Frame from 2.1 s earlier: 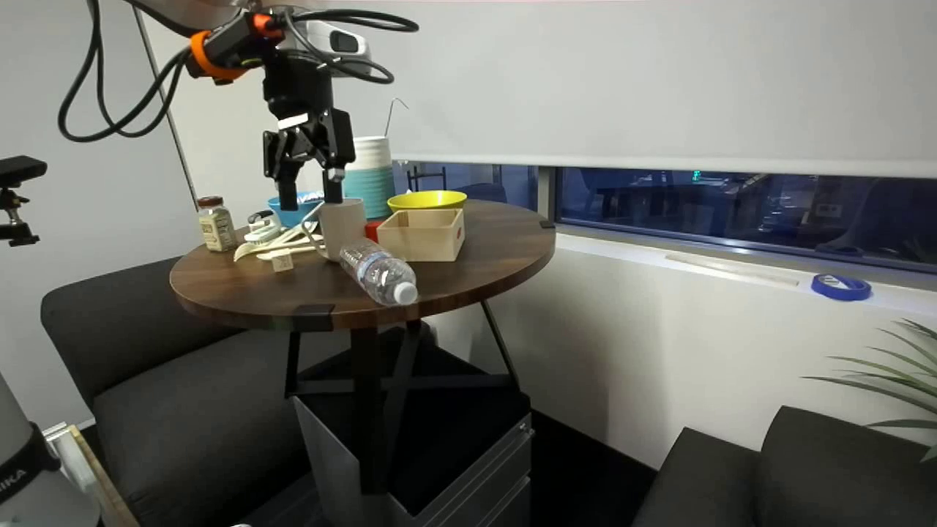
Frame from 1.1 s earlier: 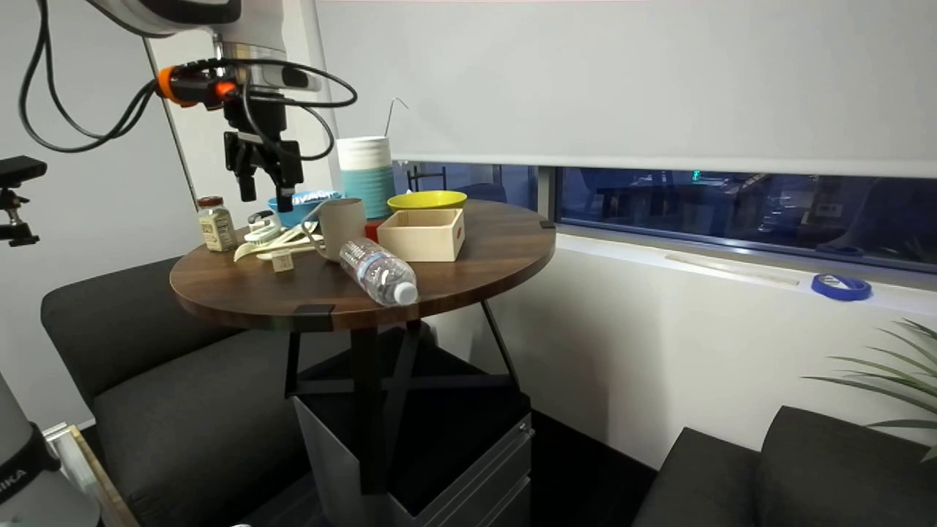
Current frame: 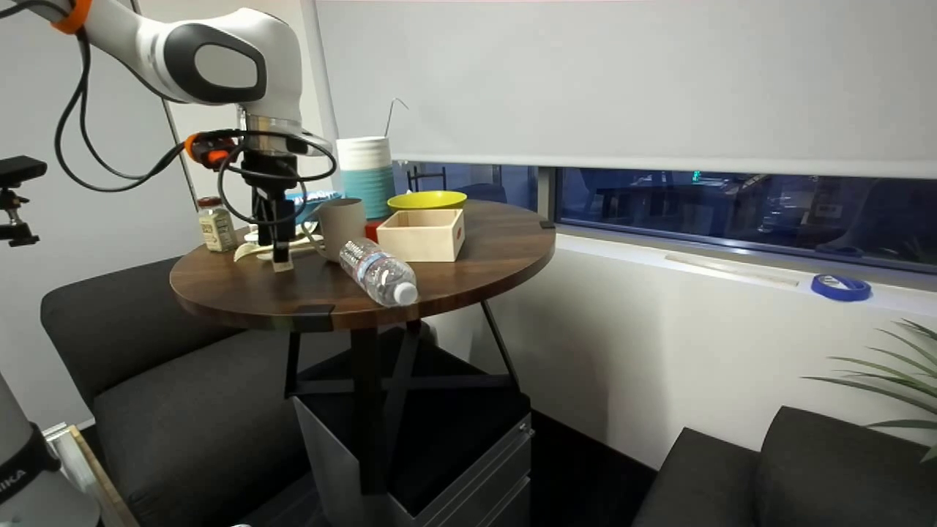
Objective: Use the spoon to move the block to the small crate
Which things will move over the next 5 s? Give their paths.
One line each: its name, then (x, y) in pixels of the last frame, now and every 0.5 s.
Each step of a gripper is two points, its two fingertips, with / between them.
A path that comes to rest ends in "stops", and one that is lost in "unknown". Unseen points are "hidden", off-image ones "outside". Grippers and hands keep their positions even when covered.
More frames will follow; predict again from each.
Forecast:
small wooden block: (283, 262) (283, 262) (286, 257) (277, 237) (269, 240) (267, 247) stops
gripper: (281, 261)/(267, 246) (282, 268)/(275, 259) (287, 260)/(282, 255) (280, 243)/(273, 239) (272, 244)/(264, 239) (267, 249)/(261, 245) (269, 248)/(264, 244) (271, 248)/(267, 244) (273, 250)/(269, 246) (278, 249)/(269, 242) (301, 237)/(289, 227)

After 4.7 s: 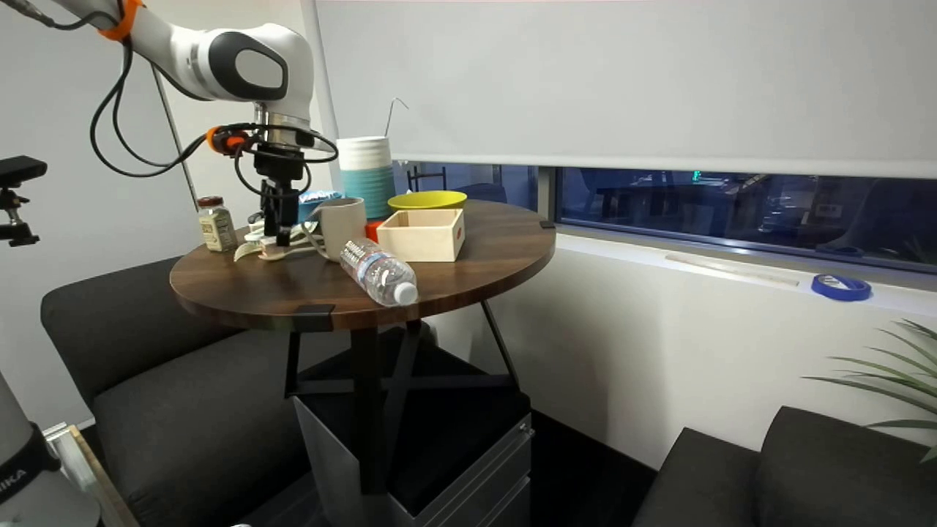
small wooden block: (272, 247) (272, 247) (272, 247) (272, 247) (272, 247) (273, 246) (275, 234) (274, 199) (279, 174) (295, 166) (319, 162)
cream plastic spoon: (290, 252) (290, 252) (290, 252) (290, 252) (290, 252) (292, 250) (295, 239) (296, 205) (302, 180) (319, 172) (342, 168)
beige mug: (340, 230) (352, 227) (359, 224) (363, 222) stops
gripper: (283, 246)/(272, 237) (306, 238)/(295, 227) (310, 245)/(301, 235) (313, 253)/(305, 244) (314, 252)/(312, 249) (315, 252)/(313, 250) (318, 240)/(317, 239) (316, 204)/(314, 203) (328, 175)/(327, 174) (332, 175)/(331, 175) (365, 165)/(364, 165)

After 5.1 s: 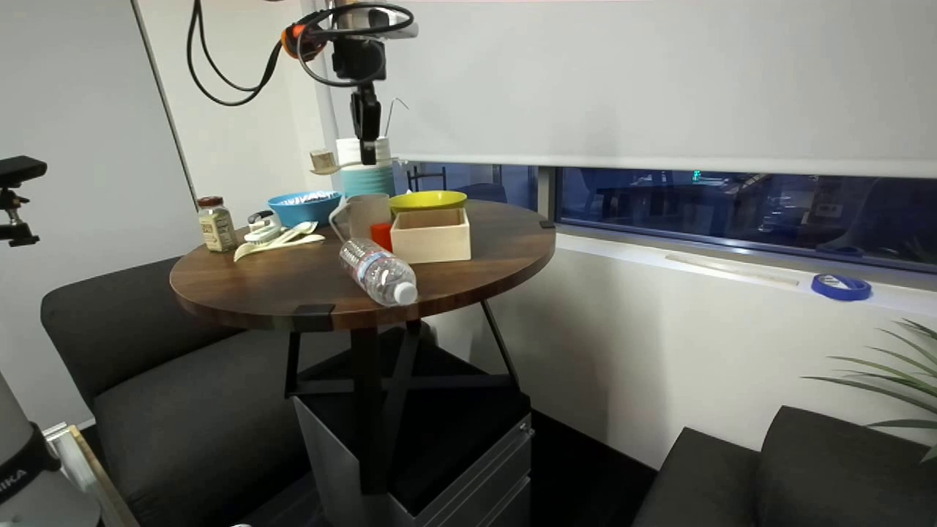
small wooden block: (322, 161) (369, 171) (400, 182) (430, 193) (430, 189) (428, 185) hidden hidden hidden hidden hidden
cream plastic spoon: (346, 167) (392, 171) (421, 180) (449, 190) (451, 181) (451, 170) (447, 164) (432, 153) (363, 139) (323, 149) (313, 160)
gripper: (370, 165)/(368, 165) (412, 170)/(410, 169) (450, 178)/(449, 177) (470, 181)/(468, 180) (477, 183)/(475, 181) (466, 161)/(464, 160) (461, 151)/(459, 150) (448, 136)/(446, 135) (380, 128)/(378, 128) (339, 139)/(335, 140) (331, 150)/(326, 151)

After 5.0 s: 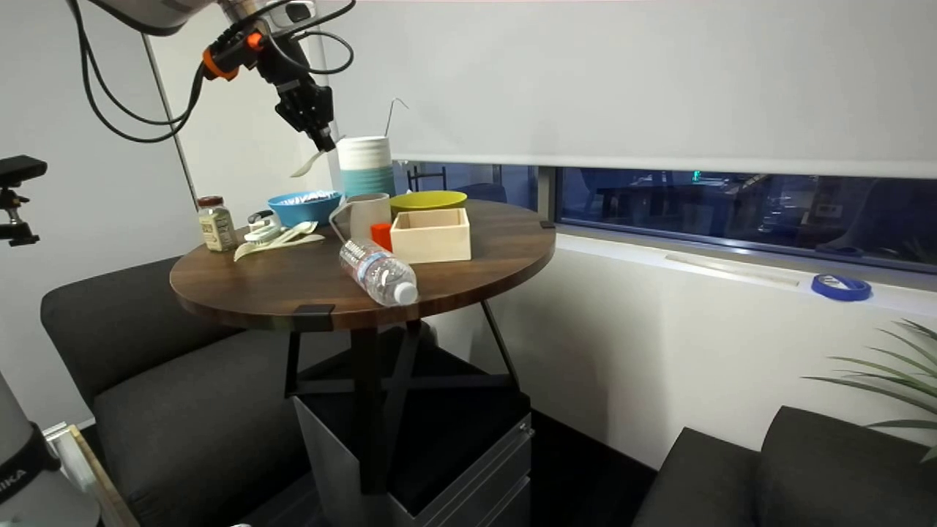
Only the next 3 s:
cream plastic spoon: (313, 160) (274, 194) (266, 233) (277, 247) (288, 252) stops
gripper: (331, 150)/(326, 151) (291, 187)/(286, 188) (285, 230)/(280, 230) (294, 244)/(290, 244) (309, 248)/(304, 247) (316, 222)/(296, 219) (289, 167)/(261, 166)

